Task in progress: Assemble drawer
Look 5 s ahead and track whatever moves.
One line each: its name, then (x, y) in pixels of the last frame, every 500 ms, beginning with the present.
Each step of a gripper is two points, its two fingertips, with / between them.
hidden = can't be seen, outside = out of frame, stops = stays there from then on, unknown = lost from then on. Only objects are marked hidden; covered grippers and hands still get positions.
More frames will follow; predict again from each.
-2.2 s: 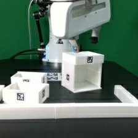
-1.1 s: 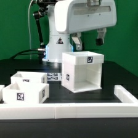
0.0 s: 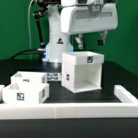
white drawer housing: (82, 71) (82, 71) (82, 71) (82, 71) (82, 72) (81, 72) (81, 74) (82, 78) (84, 80) (86, 82) (90, 82)
gripper: (84, 48)/(99, 45) (84, 49)/(100, 46) (87, 53)/(100, 51) (88, 58)/(100, 55) (93, 57)/(95, 57) (94, 57)/(94, 57) (95, 58)/(95, 58) (96, 62)/(97, 62) (102, 66)/(103, 65) (103, 65)/(105, 65) (109, 66)/(111, 66)

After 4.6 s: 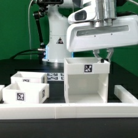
white drawer housing: (86, 82) (91, 81) (95, 81) (99, 81) (105, 81) (109, 83) (111, 84) stops
gripper: (104, 65)/(105, 65) (111, 67)/(112, 67) (112, 68)/(114, 68) (113, 67)/(115, 67) (111, 68)/(112, 67) (114, 70)/(115, 70) (117, 72)/(118, 72) (112, 70)/(123, 69) (107, 55)/(128, 50) (102, 55)/(127, 50) (92, 58)/(117, 53)

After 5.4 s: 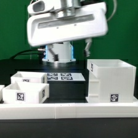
white drawer with knob: (26, 93) (26, 93) (26, 93) (26, 93) (26, 93) (26, 93) (26, 93) (26, 93) (24, 93) (26, 89) (30, 89)
gripper: (60, 60)/(84, 57) (45, 65)/(69, 62) (35, 73)/(60, 72) (33, 75)/(57, 74) (31, 84)/(54, 83) (31, 86)/(54, 85) (31, 96)/(52, 96) (36, 97)/(49, 97) (42, 97)/(43, 97) (43, 91)/(45, 91) (44, 91)/(45, 91)

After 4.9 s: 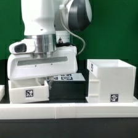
white drawer with knob: (29, 89) (35, 90) (46, 93) (53, 94) (55, 93) (66, 94) (70, 95) (76, 96) (78, 96) (81, 96) (83, 96)
gripper: (44, 91)/(45, 91) (46, 91)/(48, 91) (50, 92)/(51, 91) (51, 91)/(51, 91) (47, 91)/(47, 90) (57, 92)/(57, 91) (61, 92)/(61, 92) (69, 94)/(68, 93) (68, 95)/(68, 94) (71, 95)/(71, 95) (73, 95)/(73, 95)

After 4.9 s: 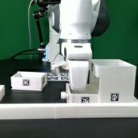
white drawer with knob: (83, 96) (84, 96) (84, 97) (85, 97) (85, 97) (85, 97) (85, 97) (86, 97) (88, 97) (95, 97) (106, 96)
gripper: (74, 95)/(73, 95) (74, 95)/(73, 95) (75, 96)/(75, 95) (77, 96)/(75, 91) (76, 85)/(74, 79) (68, 81)/(67, 75) (55, 94)/(52, 87) (62, 103)/(59, 94) (69, 104)/(65, 95) (77, 104)/(73, 95) (89, 103)/(83, 95)

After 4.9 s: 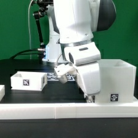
gripper: (88, 103)/(82, 95) (80, 103)/(76, 94) (56, 91)/(57, 85) (49, 82)/(52, 78) (42, 82)/(52, 77) (27, 75)/(45, 73) (26, 75)/(47, 73) (29, 72)/(48, 71) (30, 74)/(48, 74) (33, 80)/(50, 80) (35, 83)/(49, 83)

